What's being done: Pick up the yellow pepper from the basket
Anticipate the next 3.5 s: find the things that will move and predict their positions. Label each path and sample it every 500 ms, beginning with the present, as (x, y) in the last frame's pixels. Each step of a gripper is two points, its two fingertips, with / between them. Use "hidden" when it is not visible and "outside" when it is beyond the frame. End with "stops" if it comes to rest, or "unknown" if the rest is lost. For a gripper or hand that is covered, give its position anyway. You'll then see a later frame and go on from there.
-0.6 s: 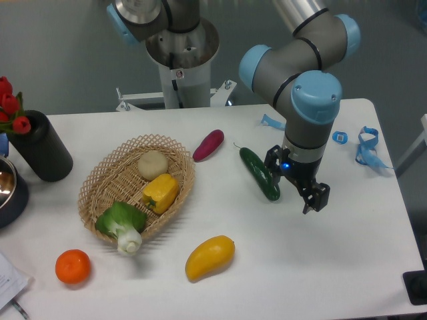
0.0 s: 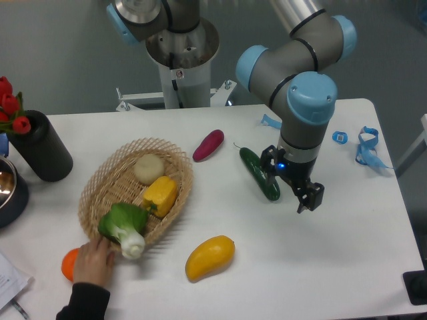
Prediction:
yellow bell pepper: (160, 196) (161, 207) (161, 218) (161, 221) (161, 221) (161, 221) (157, 223) (151, 225)
wicker basket: (135, 194) (135, 208) (135, 222) stops
green bok choy: (125, 228) (127, 242) (130, 255) stops
round beige bun: (149, 169) (147, 180) (145, 192) (144, 195) (144, 195) hidden hidden hidden
orange fruit: (78, 265) (77, 272) (75, 279) stops
gripper: (303, 209)/(273, 184) (275, 210)/(246, 186) (238, 222)/(207, 200) (175, 222)/(141, 205) (173, 219)/(138, 206) (173, 225)/(139, 213) (166, 228)/(146, 221) (156, 228)/(150, 226)

